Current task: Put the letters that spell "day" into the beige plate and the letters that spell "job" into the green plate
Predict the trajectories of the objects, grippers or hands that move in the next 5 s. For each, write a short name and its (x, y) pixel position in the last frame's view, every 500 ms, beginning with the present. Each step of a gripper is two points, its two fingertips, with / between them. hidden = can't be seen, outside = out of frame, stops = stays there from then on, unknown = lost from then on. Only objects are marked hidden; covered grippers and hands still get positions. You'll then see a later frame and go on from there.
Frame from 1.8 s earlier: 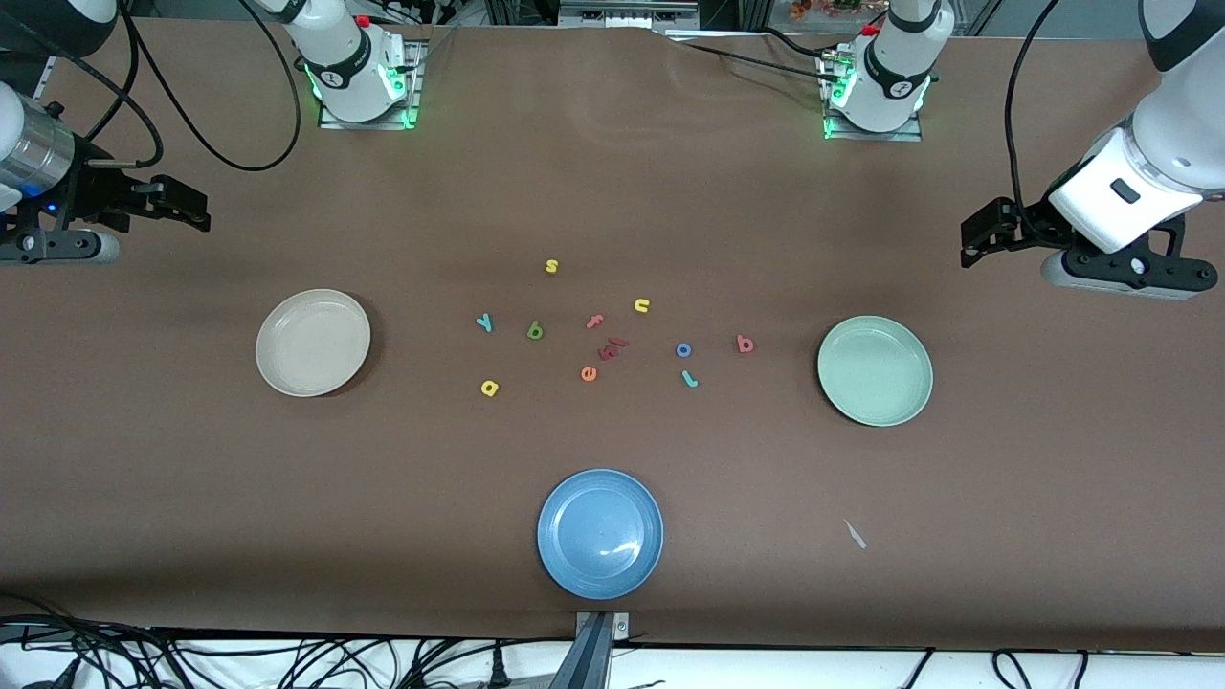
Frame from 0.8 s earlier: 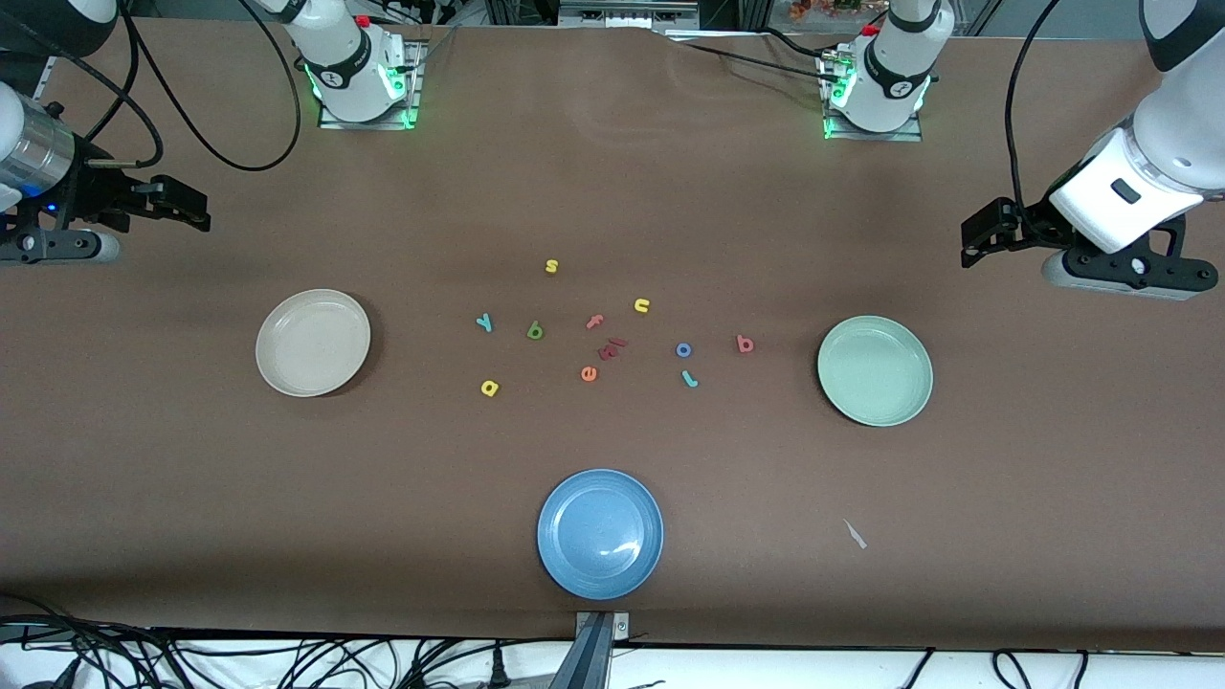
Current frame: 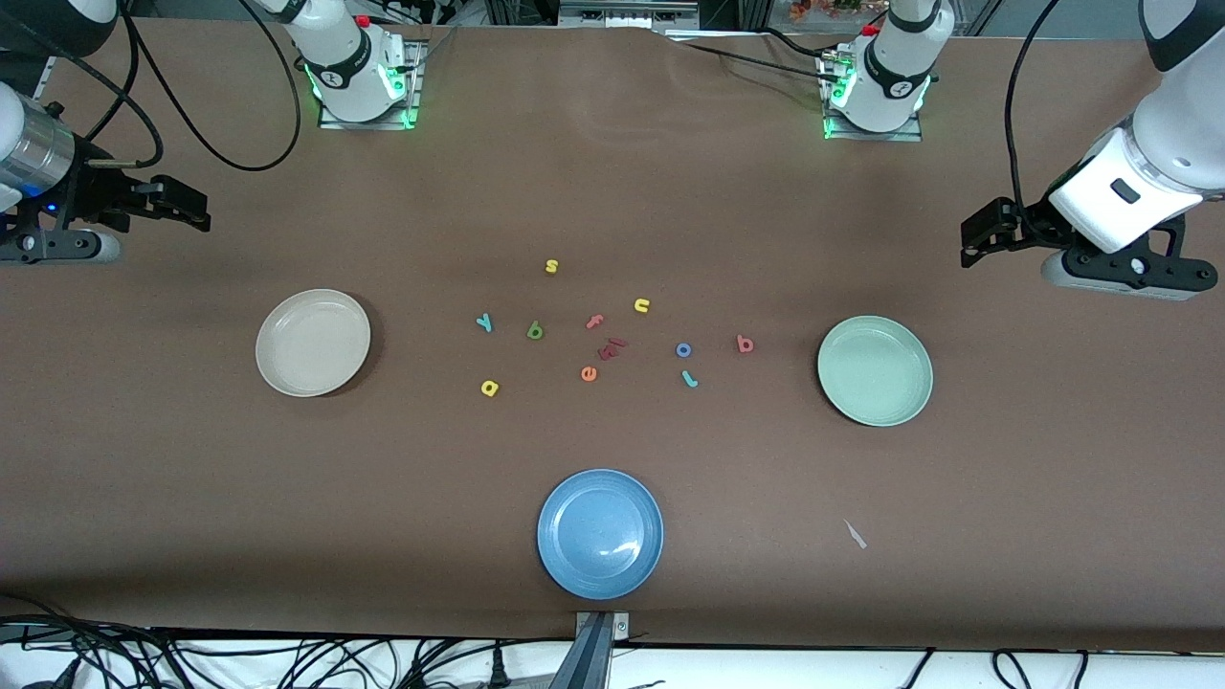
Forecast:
robot's left gripper: (965, 260)/(1041, 269) (961, 259)/(1038, 269) (960, 259)/(1037, 269) (966, 260)/(1042, 270) (967, 261)/(1044, 270) (967, 261)/(1043, 270) (941, 271)/(1014, 282) (845, 285)/(910, 303) (781, 317)/(841, 331) (729, 350)/(782, 359) (729, 348)/(766, 353)
robot's right gripper: (132, 226)/(205, 225) (132, 226)/(205, 225) (132, 226)/(205, 225) (132, 226)/(205, 225) (132, 226)/(205, 225) (132, 226)/(205, 225) (132, 226)/(206, 225) (168, 221)/(241, 215) (262, 244)/(329, 230) (365, 303)/(423, 290) (438, 326)/(487, 309)

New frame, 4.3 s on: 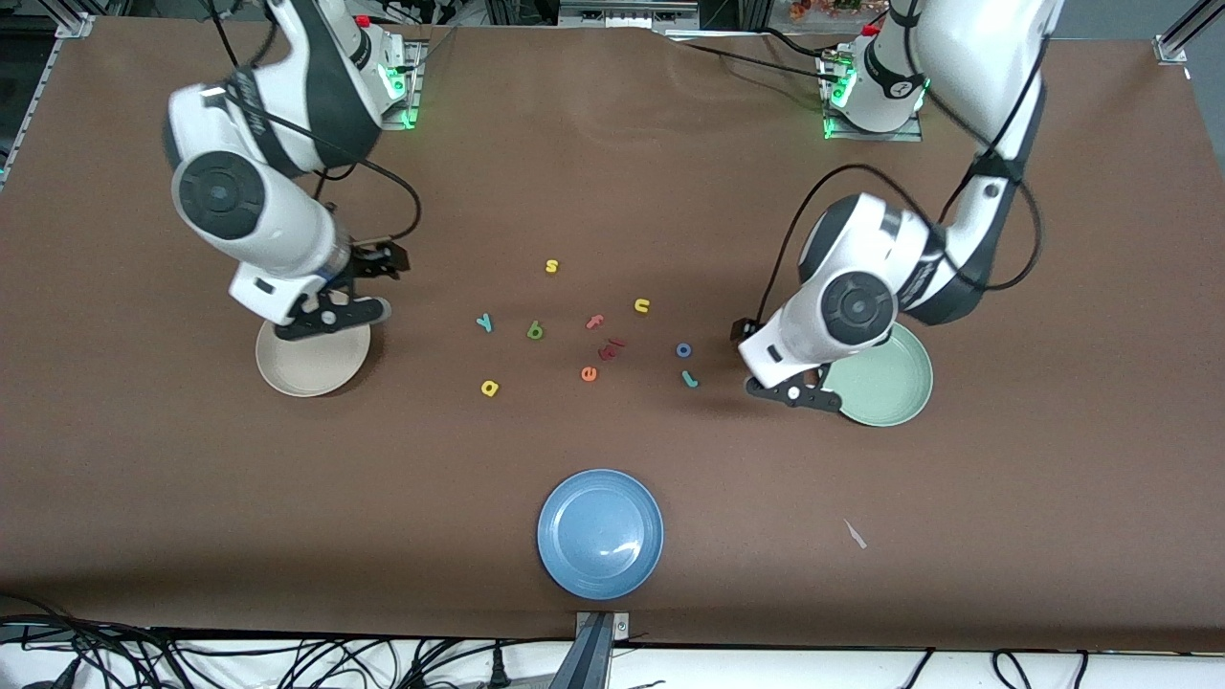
robot's left gripper: (748, 338)/(804, 349) (725, 350)/(770, 356) (731, 343)/(762, 348) (733, 340)/(747, 342) (747, 341)/(760, 342) (846, 355)/(860, 358) (858, 357)/(871, 361) (844, 359)/(881, 371) (796, 354)/(848, 371) (693, 340)/(745, 342) (669, 357)/(717, 359)
robot's right gripper: (328, 286)/(390, 273) (415, 317)/(468, 300) (456, 332)/(502, 314) (470, 328)/(508, 310) (473, 329)/(501, 315) (477, 328)/(492, 321) (468, 332)/(480, 326) (377, 351)/(391, 346) (322, 348)/(337, 343) (308, 355)/(348, 343) (367, 364)/(418, 352)

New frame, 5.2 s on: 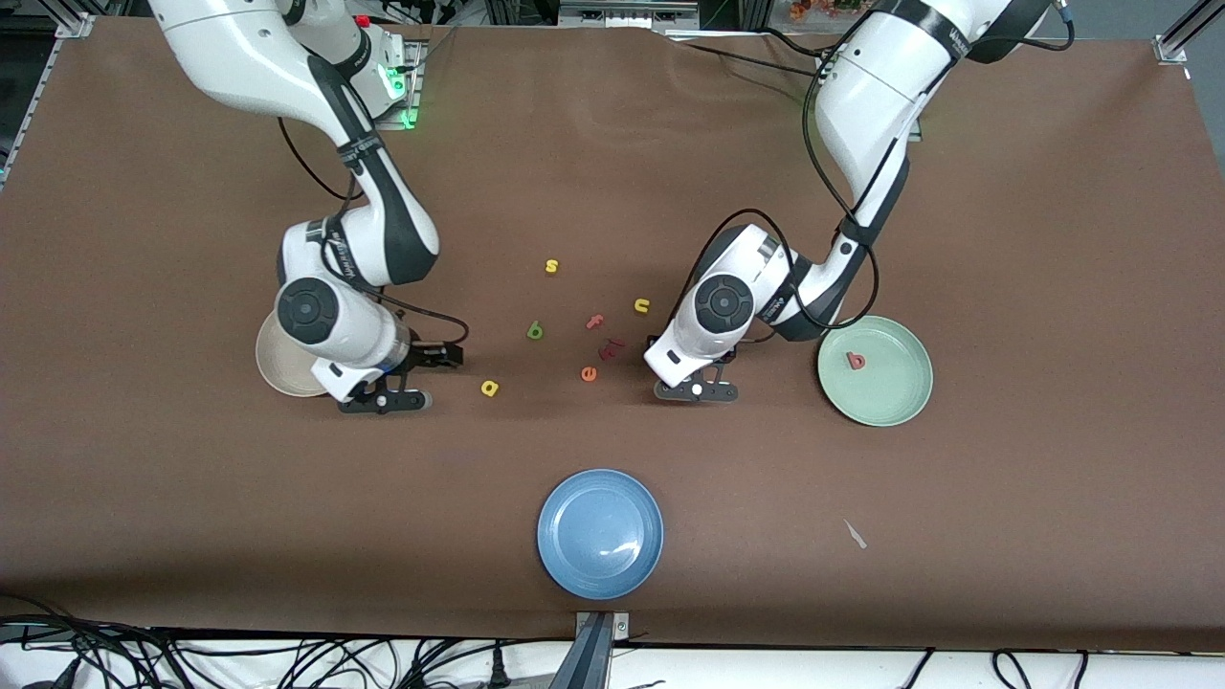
yellow letter a: (490, 387) (490, 387) (490, 387) (490, 387) hidden hidden hidden hidden (325, 339) stops
robot's left gripper: (660, 357)/(704, 359) (664, 353)/(698, 354) (676, 355)/(689, 355) (737, 358)/(751, 357) (819, 362)/(833, 363) (840, 360)/(859, 361) (798, 357)/(850, 361) (715, 350)/(768, 348) (665, 372)/(711, 355) (673, 377)/(697, 365) (679, 371)/(683, 369)
robot's right gripper: (398, 366)/(449, 363) (461, 370)/(509, 379) (464, 378)/(509, 389) (469, 381)/(507, 390) (475, 385)/(497, 391) (480, 391)/(493, 395) (431, 385)/(446, 385) (339, 345)/(355, 343) (308, 345)/(330, 339) (338, 335)/(391, 331) (444, 325)/(492, 336)

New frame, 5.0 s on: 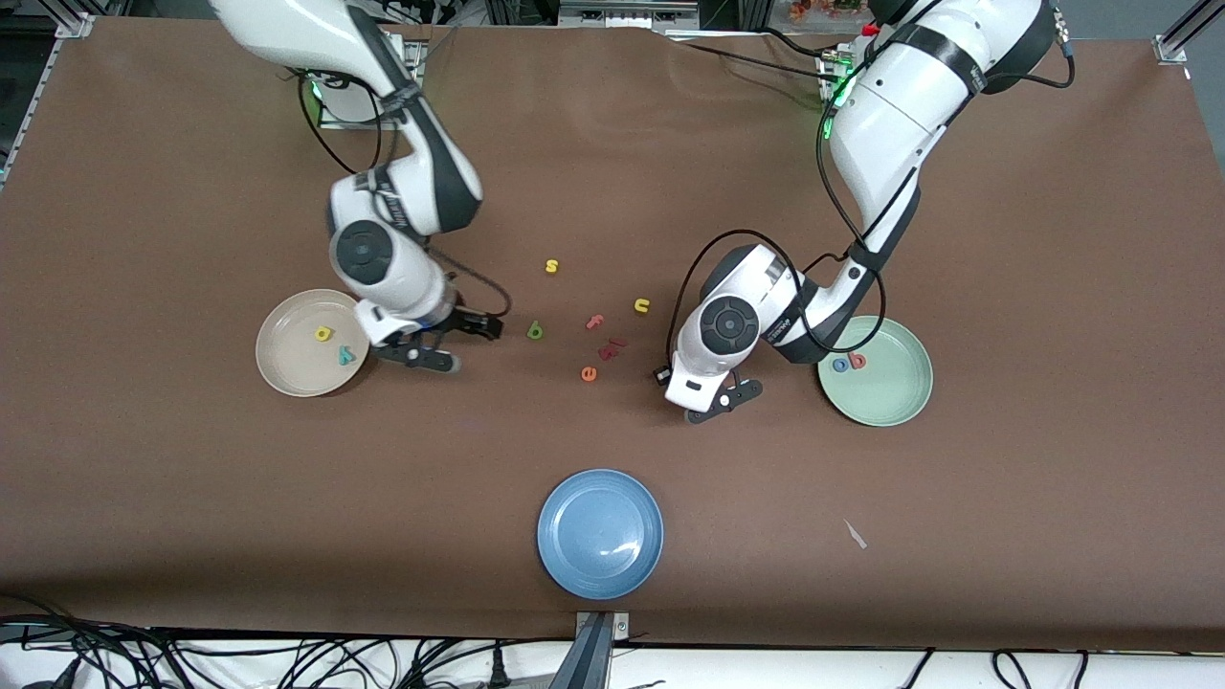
robot's left gripper: (679, 371)/(683, 369) (705, 375)/(709, 373) (800, 371)/(804, 369) (872, 364)/(876, 364) (886, 361)/(900, 361) (870, 365)/(920, 369) (884, 364)/(947, 371) (940, 315)/(1016, 319) (972, 277)/(1052, 278) (991, 244)/(1062, 246) (977, 231)/(1052, 234)
robot's right gripper: (444, 325)/(492, 336) (499, 325)/(543, 342) (509, 330)/(548, 346) (515, 333)/(545, 344) (520, 333)/(545, 343) (524, 334)/(541, 341) (526, 333)/(538, 338) (479, 337)/(493, 341) (402, 349)/(417, 349) (304, 359)/(325, 357) (323, 351)/(377, 349)

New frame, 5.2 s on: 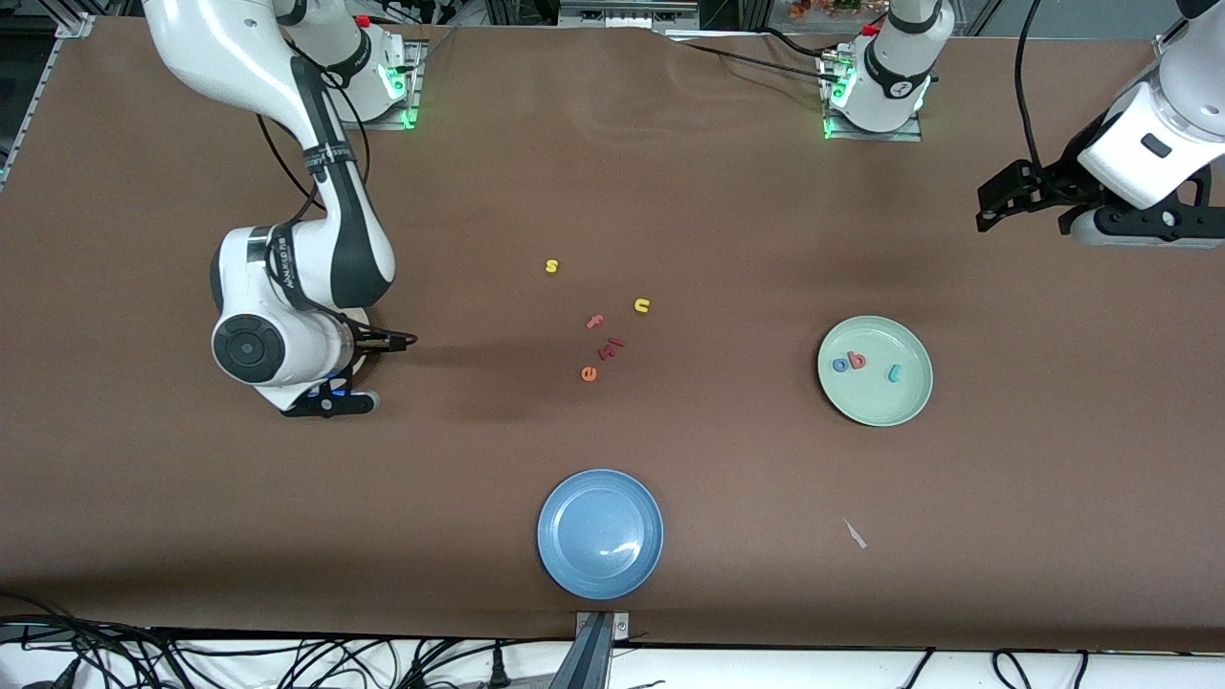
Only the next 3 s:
robot's right gripper: (335, 344)/(390, 342) (344, 308)/(404, 308) (288, 264)/(357, 261) (181, 228)/(255, 230) (131, 225)/(207, 224) stops

